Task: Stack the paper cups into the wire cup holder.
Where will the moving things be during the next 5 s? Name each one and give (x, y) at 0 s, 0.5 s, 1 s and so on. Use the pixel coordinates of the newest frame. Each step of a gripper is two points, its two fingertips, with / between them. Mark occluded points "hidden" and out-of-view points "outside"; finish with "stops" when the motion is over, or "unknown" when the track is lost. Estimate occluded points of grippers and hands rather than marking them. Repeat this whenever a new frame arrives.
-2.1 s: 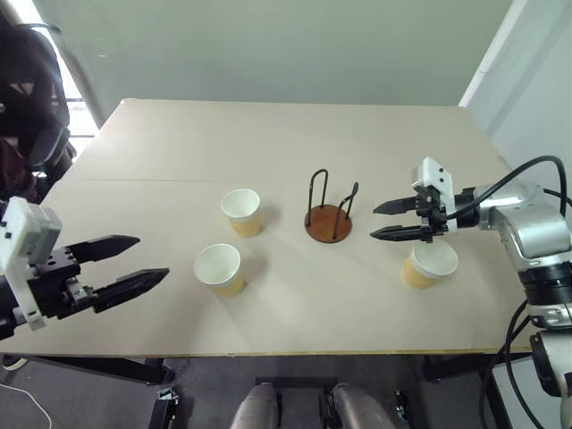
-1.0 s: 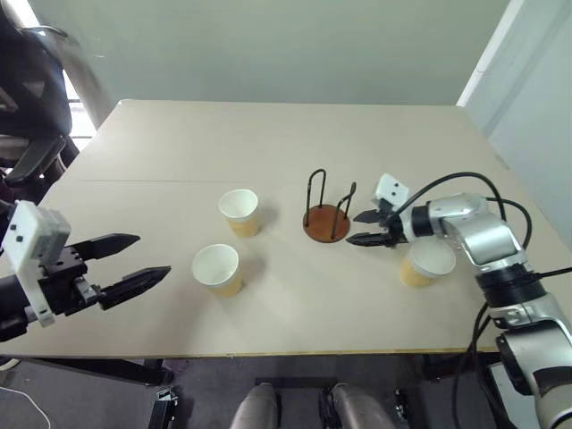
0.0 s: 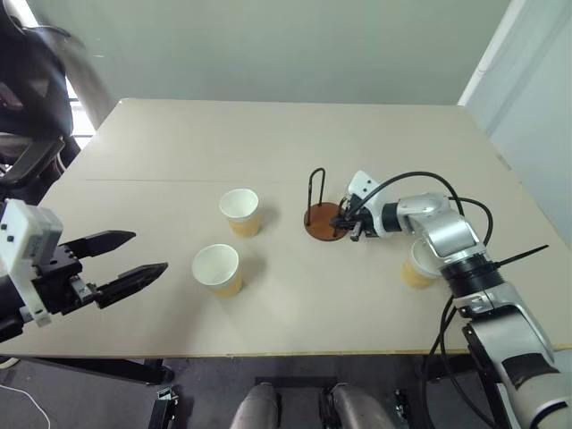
wire cup holder with wooden base: (327, 210) (314, 255) (306, 278) (308, 279) (311, 279) (312, 280) (311, 280) stops
yellow and white paper cup: (427, 263) (427, 263) (426, 263) hidden (433, 265) (433, 265) (431, 265) (426, 256) (413, 239) (380, 215) (324, 215)
left gripper: (136, 234)/(168, 265) (141, 232)/(173, 263) (148, 230)/(178, 261) (150, 226)/(179, 258) (166, 220)/(192, 253) (184, 225)/(205, 261) (197, 236)/(212, 277) (192, 230)/(208, 272) (192, 222)/(208, 268) (198, 234)/(214, 286) (202, 246)/(220, 297)
right gripper: (331, 220)/(329, 223) (324, 265)/(322, 270) (316, 285)/(317, 296) (339, 271)/(348, 304) (400, 253)/(417, 299) (428, 251)/(444, 293) (425, 260)/(436, 292) (432, 263)/(428, 275) (427, 242)/(419, 259) (406, 213)/(391, 238) (356, 209)/(340, 238)

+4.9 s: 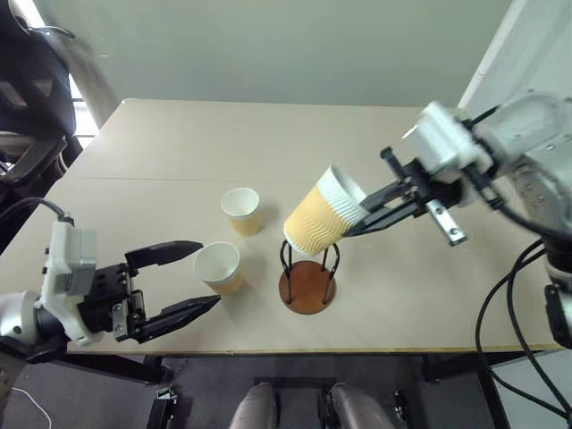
wire cup holder with wooden base: (307, 279) (307, 279) (307, 279) (308, 279) (310, 280) (307, 282) (310, 281) (314, 281) (317, 281) (321, 282) (324, 282)
yellow and white paper cup: (325, 212) (318, 229) (317, 237) (314, 252) (311, 269) (308, 270) (312, 270) (315, 270) (319, 271) (324, 271) (326, 272)
yellow and white paper cup: (218, 268) (217, 269) (217, 269) (218, 269) (221, 268) (217, 271) (232, 256) (261, 223) (290, 190) (319, 193) (341, 210)
yellow and white paper cup: (240, 212) (240, 212) (240, 212) (241, 212) (243, 212) (239, 213) (244, 212) (247, 212) (251, 213) (256, 212) (258, 212)
left gripper: (203, 245)/(221, 297) (199, 249)/(218, 300) (196, 251)/(216, 301) (193, 248)/(213, 297) (194, 246)/(210, 293) (208, 258)/(217, 303) (230, 252)/(235, 289) (255, 220)/(260, 246) (281, 189)/(285, 203) (308, 192)/(312, 204) (328, 209)/(331, 221)
right gripper: (359, 205)/(342, 235) (341, 227)/(332, 250) (333, 237)/(329, 257) (330, 238)/(335, 261) (359, 215)/(375, 251) (401, 220)/(417, 258) (413, 219)/(424, 258) (425, 225)/(432, 263) (437, 232)/(441, 267) (454, 236)/(451, 278) (466, 236)/(459, 290)

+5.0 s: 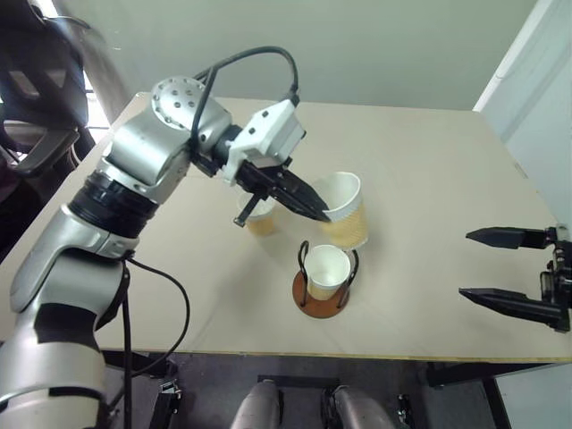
yellow and white paper cup: (341, 210) (336, 223) (333, 231) (331, 242) (330, 244) (332, 265) (322, 265) (330, 265) stops
yellow and white paper cup: (258, 212) (258, 212) (258, 212) (258, 212) (258, 212) (258, 212) (248, 214) (258, 213) (254, 212) (287, 203) (331, 191)
left gripper: (328, 209)/(331, 221) (326, 224)/(327, 235) (322, 232)/(322, 243) (320, 245)/(319, 254) (319, 247)/(317, 256) (327, 249)/(313, 263) (307, 189)/(289, 223) (252, 196)/(246, 223) (255, 216)/(254, 231) (281, 203)/(285, 218) (316, 187)/(323, 208)
right gripper: (466, 236)/(459, 290) (467, 219)/(462, 282) (463, 222)/(456, 281) (461, 224)/(451, 284) (462, 230)/(450, 289) (464, 231)/(450, 291) (458, 227)/(448, 285) (456, 220)/(449, 273) (458, 223)/(450, 278) (466, 219)/(458, 278) (473, 214)/(464, 277)

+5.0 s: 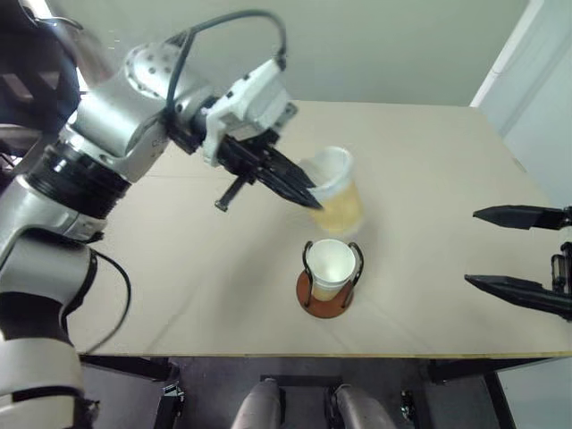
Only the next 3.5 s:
wire cup holder with wooden base: (327, 282) (325, 280) (326, 282) (326, 282) (326, 282) (324, 281) (320, 282) (314, 276)
yellow and white paper cup: (329, 273) (327, 271) (329, 273) (329, 273) (329, 273) (324, 272) (320, 273) (314, 268)
yellow and white paper cup: (330, 265) (328, 264) (330, 265) (330, 265) (330, 265) (325, 265) (321, 265) (315, 261)
yellow and white paper cup: (331, 191) (333, 226) (328, 230) (329, 241) (330, 252) (326, 257) (322, 258) (315, 254)
left gripper: (316, 187)/(323, 208) (322, 224)/(324, 242) (320, 229)/(320, 245) (327, 230)/(315, 253) (334, 232)/(310, 261) (349, 184)/(320, 231) (166, 146)/(191, 166) (103, 214)/(146, 218)
right gripper: (473, 214)/(464, 277) (474, 218)/(461, 279) (476, 221)/(461, 281) (476, 222)/(461, 282) (476, 223)/(461, 283) (456, 224)/(444, 283) (432, 202)/(423, 243) (387, 193)/(385, 231)

